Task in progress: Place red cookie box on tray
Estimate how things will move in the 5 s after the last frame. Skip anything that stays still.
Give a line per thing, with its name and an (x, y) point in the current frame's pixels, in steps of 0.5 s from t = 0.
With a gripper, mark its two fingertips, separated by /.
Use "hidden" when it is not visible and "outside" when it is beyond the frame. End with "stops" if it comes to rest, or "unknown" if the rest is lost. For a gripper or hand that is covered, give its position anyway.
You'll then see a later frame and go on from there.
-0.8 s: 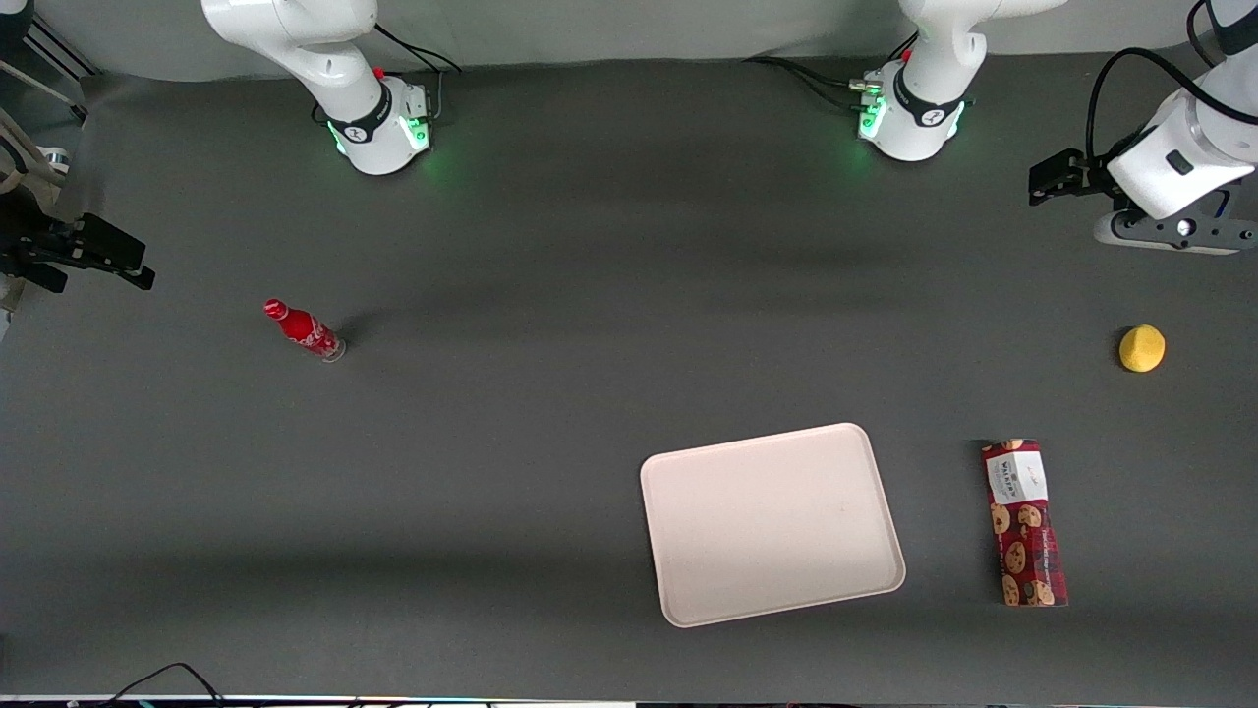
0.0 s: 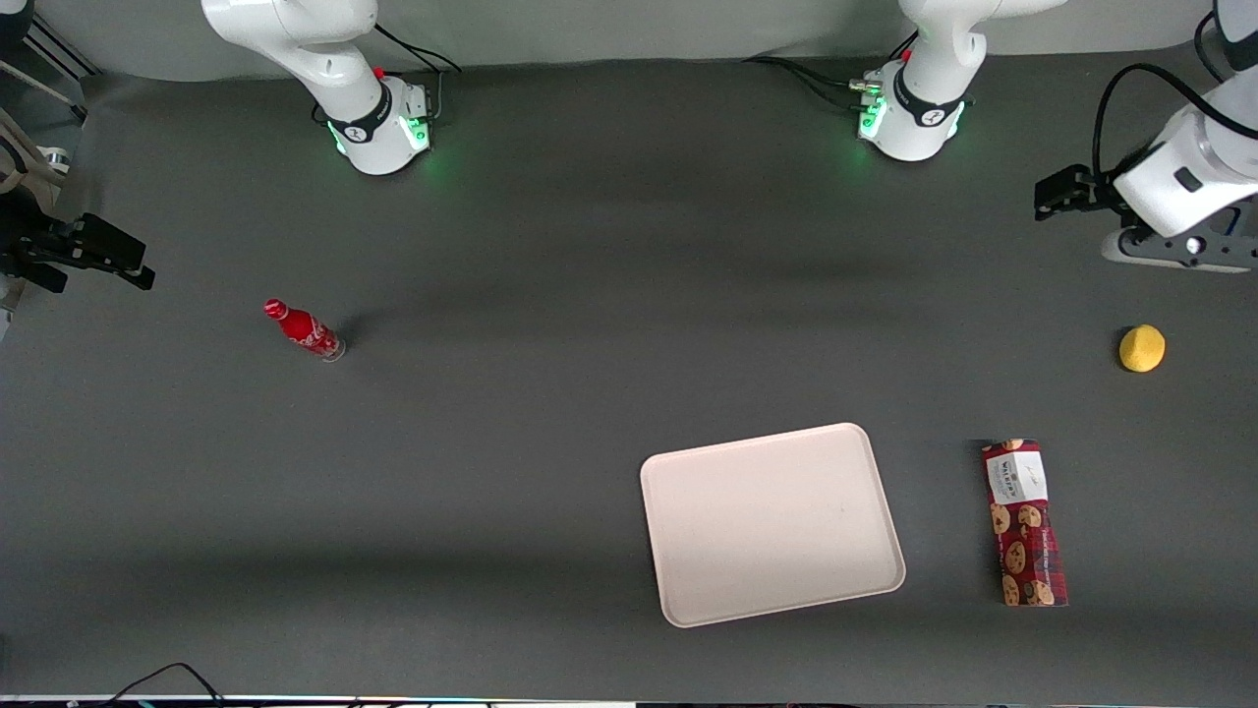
red cookie box: (1024, 523) (1024, 523) (1024, 523) (1024, 523) (1026, 521) (1066, 500) (971, 489) (866, 483) stops
gripper: (1039, 215)/(1118, 222) (1050, 370)/(1124, 376) (1021, 477)/(1084, 488) (994, 509)/(1041, 518) (1015, 516)/(1023, 518) (1070, 490)/(1077, 490) (929, 474)/(935, 472) (860, 475)/(866, 474) (856, 492)/(891, 486) (950, 439)/(1020, 432) (1079, 312)/(1162, 316)

